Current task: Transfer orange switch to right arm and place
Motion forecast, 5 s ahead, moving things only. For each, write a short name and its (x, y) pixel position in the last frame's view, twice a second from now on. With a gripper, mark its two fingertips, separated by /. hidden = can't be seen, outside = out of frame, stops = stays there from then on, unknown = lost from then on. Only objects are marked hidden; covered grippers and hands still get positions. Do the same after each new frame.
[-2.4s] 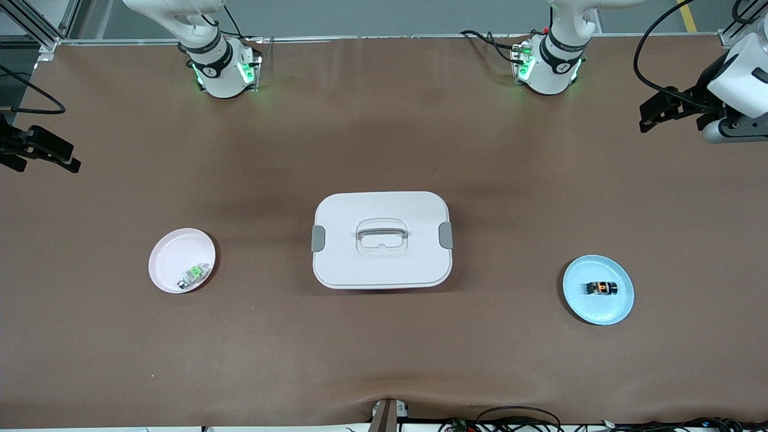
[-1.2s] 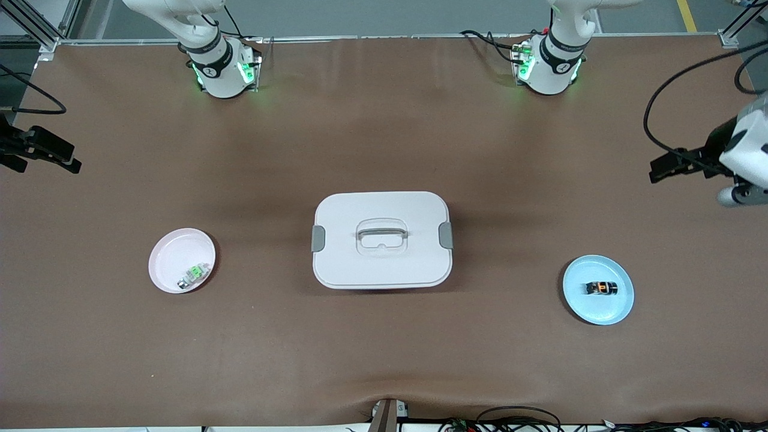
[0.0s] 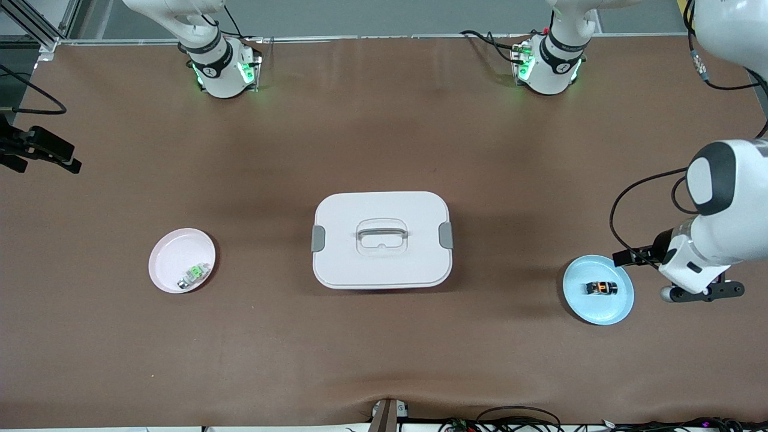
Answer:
orange and black switch: (602, 288) (602, 288) (602, 288) (602, 288) (602, 288) (603, 288) (603, 287) (603, 287) (608, 278) (591, 259) (546, 239)
robot's left gripper: (617, 263)/(656, 259) (605, 275)/(642, 270) (592, 286)/(626, 283) (591, 290)/(625, 290) (592, 289)/(626, 290) (590, 287)/(623, 289) (589, 286)/(616, 288) (592, 288)/(617, 289) (601, 282)/(628, 284) (582, 261)/(610, 262) (535, 241)/(562, 237)

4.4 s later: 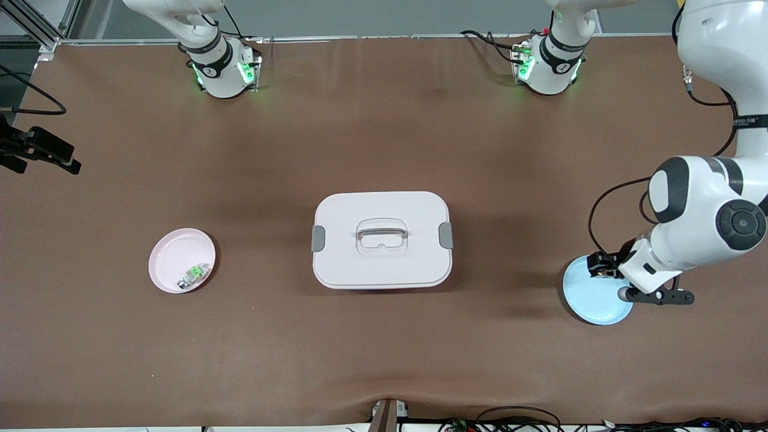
orange and black switch: (602, 265) (563, 244) (505, 229) (440, 211) (393, 211) (359, 204) (342, 190) (344, 190) stops
robot's left gripper: (591, 268)/(619, 270) (550, 245)/(577, 243) (493, 230)/(518, 221) (432, 212)/(455, 197) (377, 214)/(394, 192) (351, 204)/(363, 179) (333, 188)/(345, 163) (334, 187)/(346, 162) (338, 193)/(349, 167) stops
robot's right gripper: (26, 169)/(77, 170) (26, 169)/(76, 170) (35, 177)/(83, 178) (69, 198)/(113, 200) (95, 196)/(132, 200) (130, 198)/(157, 204) (167, 177)/(189, 180) (224, 166)/(249, 166) (266, 167)/(290, 164) (299, 181)/(324, 178) (324, 185)/(348, 182)

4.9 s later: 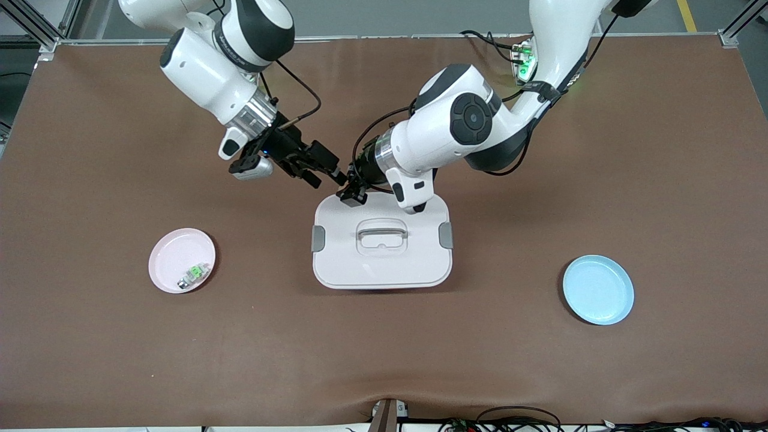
orange and black switch: (348, 192) (349, 193) (350, 193) (350, 193) (350, 193) (346, 195) (332, 200) (317, 205) (285, 212) (207, 222) (160, 226)
robot's left gripper: (340, 194)/(351, 168) (341, 195)/(352, 169) (342, 197)/(353, 171) (343, 197)/(354, 171) (343, 198)/(354, 172) (343, 199)/(355, 170) (349, 201)/(364, 165) (388, 215)/(402, 179) (436, 235)/(453, 199) (500, 239)/(523, 206) (571, 251)/(598, 221)
robot's right gripper: (319, 185)/(344, 183) (335, 186)/(361, 183) (340, 191)/(366, 188) (344, 191)/(367, 189) (354, 192)/(366, 191) (355, 192)/(367, 191) (356, 192)/(368, 191) (345, 200)/(358, 197) (279, 212)/(293, 206) (200, 227)/(213, 216) (151, 233)/(162, 220)

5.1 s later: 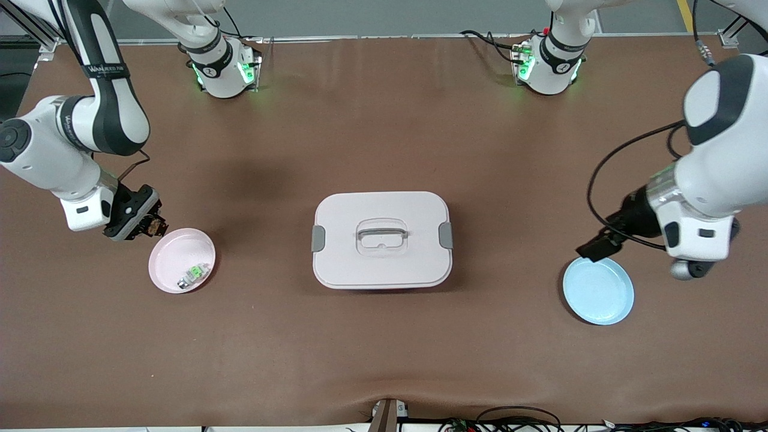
orange and black switch: (154, 227) (151, 233) (162, 241) (172, 248) (177, 251) stops
robot's left gripper: (582, 253)/(609, 224) (627, 252)/(662, 229) (662, 234)/(706, 219) (677, 213)/(726, 200) (683, 179)/(738, 169) (668, 159)/(722, 151) (656, 142)/(709, 135) (652, 142)/(706, 136) (650, 141)/(704, 138) stops
robot's right gripper: (149, 234)/(160, 221) (146, 241)/(157, 228) (161, 251)/(169, 239) (169, 256)/(177, 243) (174, 259)/(180, 246) (176, 260)/(182, 248) (172, 262)/(182, 244) (167, 265)/(182, 238) (170, 259)/(187, 232) (167, 249)/(190, 223) (154, 239)/(183, 215)

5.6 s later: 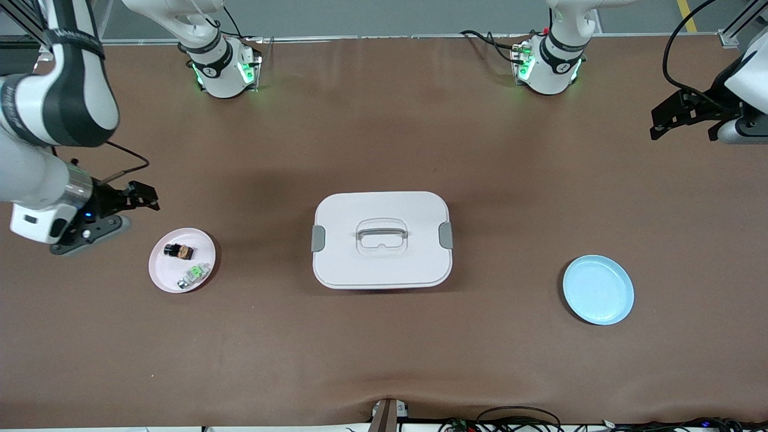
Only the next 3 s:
robot's right gripper: (117, 225)/(155, 207) (77, 224)/(121, 209) (50, 222)/(97, 221) (37, 220)/(87, 219) (18, 202)/(69, 204) (0, 174)/(50, 177) (10, 170)/(58, 174)

